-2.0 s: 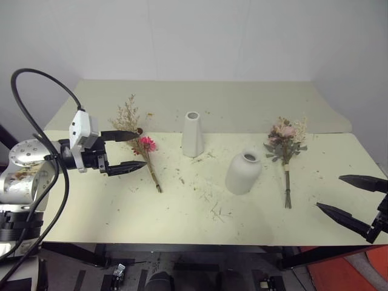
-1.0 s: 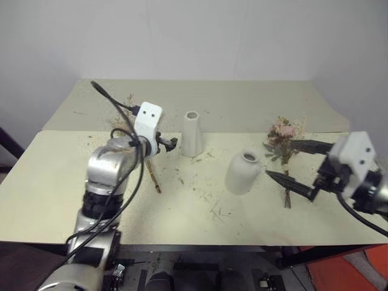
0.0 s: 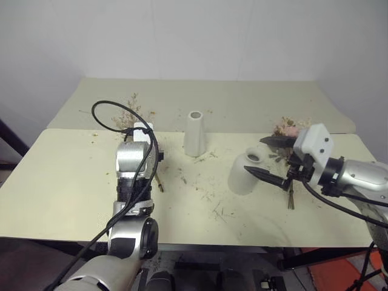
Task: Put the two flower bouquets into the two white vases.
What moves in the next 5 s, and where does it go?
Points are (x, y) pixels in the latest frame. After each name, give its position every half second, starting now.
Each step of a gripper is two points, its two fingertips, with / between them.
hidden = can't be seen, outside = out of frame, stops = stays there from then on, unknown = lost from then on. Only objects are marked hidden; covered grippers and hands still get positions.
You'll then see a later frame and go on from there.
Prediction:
dried bouquet with bright pink flower: (142, 139) (142, 139) (123, 68) (129, 29) (142, 27) (164, 32) (169, 39) (176, 46) (182, 53) (193, 62) (197, 73)
left gripper: (139, 158)/(156, 158) (145, 156)/(150, 156) (130, 79)/(135, 79) (139, 39)/(144, 39) (155, 35)/(159, 34) (173, 42)/(177, 42) (177, 53)/(181, 53) (183, 61)/(187, 62) (188, 69)/(192, 70) (196, 81)/(201, 83) (189, 90)/(206, 98)
right gripper: (259, 140)/(244, 167) (266, 143)/(249, 169) (268, 143)/(250, 168) (274, 142)/(253, 167) (289, 155)/(262, 176) (291, 156)/(264, 176) (291, 159)/(262, 178) (291, 161)/(262, 180) (291, 161)/(262, 179) (293, 161)/(263, 179) (295, 159)/(265, 178)

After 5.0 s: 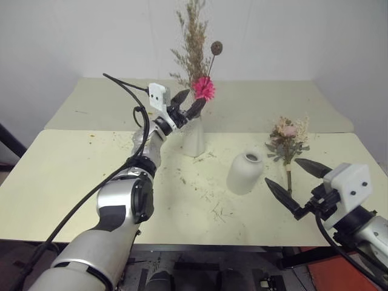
dried bouquet with bright pink flower: (197, 73) (195, 86) (193, 87) stops
pale pink rose bouquet: (289, 151) (286, 150) (285, 150) (285, 150) (287, 149) (296, 142) (358, 29) (330, 41) (327, 58) (317, 73) (300, 88)
left gripper: (189, 90)/(206, 98) (180, 105)/(192, 122) (182, 116)/(183, 144) (188, 129)/(182, 161) (189, 139)/(183, 170) (187, 135)/(183, 167) (182, 130)/(180, 162) (178, 130)/(177, 162) stops
right gripper: (295, 159)/(265, 178) (301, 158)/(274, 175) (318, 157)/(294, 167) (308, 159)/(292, 162) (290, 160)/(278, 165) (299, 153)/(293, 157) (331, 52)/(324, 50) (295, 73)/(289, 69) (291, 93)/(284, 89) (286, 110)/(277, 108) (282, 125)/(265, 127)

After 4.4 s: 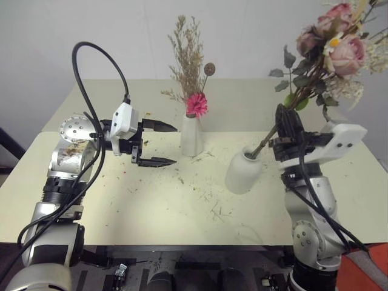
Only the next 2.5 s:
pale pink rose bouquet: (321, 70) (304, 85) (287, 99) (272, 111) stops
left gripper: (178, 130)/(177, 162) (177, 129)/(177, 161) (176, 128)/(176, 160) (172, 126)/(172, 158) (138, 129)/(143, 159) (129, 132)/(135, 161)
right gripper: (286, 107)/(279, 104) (283, 122)/(268, 123) (280, 138)/(256, 143) (287, 158)/(256, 168) (359, 152)/(325, 176) (363, 158)/(334, 189)

